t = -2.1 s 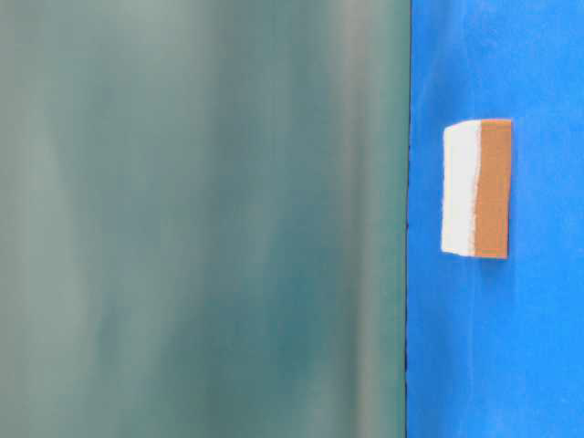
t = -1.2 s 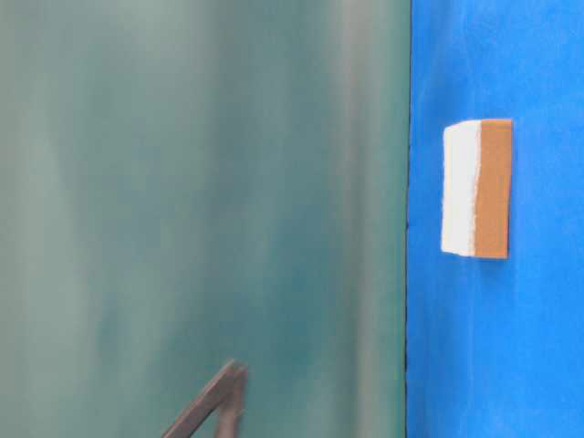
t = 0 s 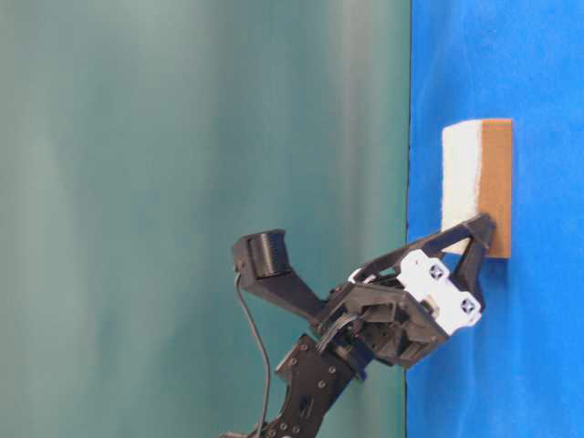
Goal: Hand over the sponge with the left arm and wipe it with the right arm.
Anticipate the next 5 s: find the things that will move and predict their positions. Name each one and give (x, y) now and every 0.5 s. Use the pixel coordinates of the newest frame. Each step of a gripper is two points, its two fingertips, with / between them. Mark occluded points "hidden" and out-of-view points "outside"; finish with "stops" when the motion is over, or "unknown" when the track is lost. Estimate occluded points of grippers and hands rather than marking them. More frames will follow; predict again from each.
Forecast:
orange and white sponge: (476, 188) (475, 188) (420, 189) (338, 184) (345, 181) (345, 181) (345, 181) (374, 188) (379, 194) (381, 183) (384, 168)
left gripper: (494, 220)/(473, 224) (503, 222)/(489, 224) (430, 227)/(423, 228) (355, 233)/(350, 233) (361, 235)/(357, 235) (361, 235)/(357, 235) (361, 235)/(357, 235) (365, 241)/(361, 239) (366, 241)/(361, 236) (304, 290)/(294, 283) (228, 350)/(213, 342)
right gripper: outside outside outside outside outside (201, 47)/(188, 52) (264, 118)/(252, 127) (370, 171)/(355, 168) (392, 182)/(384, 180) (393, 168)/(388, 167) (395, 150)/(390, 149)

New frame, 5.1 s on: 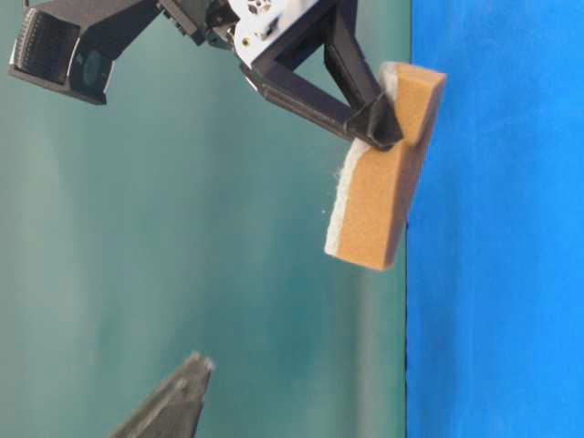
orange and white sponge: (384, 165) (498, 178) (541, 185) (541, 188) (516, 187) (549, 204) (577, 206) (518, 188) (538, 211) (581, 241) (544, 193)
left gripper: (213, 362)/(197, 353) (206, 374)/(189, 365) (203, 379)/(186, 370) stops
right gripper: (395, 146)/(391, 146) (509, 158)/(497, 158) (552, 166)/(538, 166) (549, 173)/(536, 171) (523, 173)/(512, 172) (556, 173)/(553, 173) (582, 175)/(582, 173) (524, 172)/(516, 171) (542, 170)/(537, 169) (582, 168)/(582, 168) (550, 180)/(537, 178)

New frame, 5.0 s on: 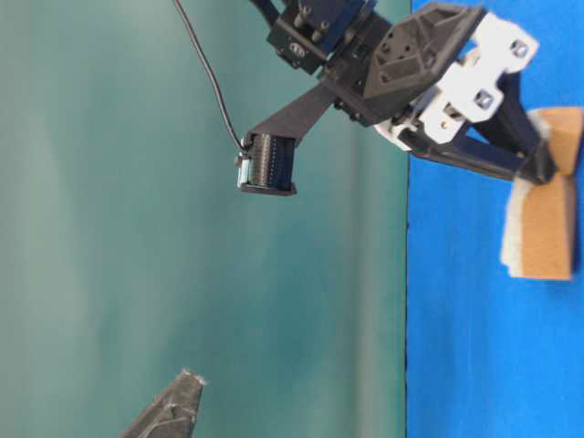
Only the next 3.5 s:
orange and white sponge: (544, 193) (542, 195) (524, 189) (506, 183) (530, 155) (547, 141) stops
left gripper: (204, 379)/(186, 369) (203, 380)/(186, 370) (203, 380)/(186, 370) (203, 380)/(186, 370) (204, 380)/(186, 370) (183, 388)/(165, 380) outside outside
right gripper: (550, 180)/(537, 178) (552, 181)/(539, 179) (521, 183)/(496, 182) (489, 185)/(452, 185) (416, 176)/(382, 178) (347, 162)/(323, 166) (230, 82)/(218, 89) outside

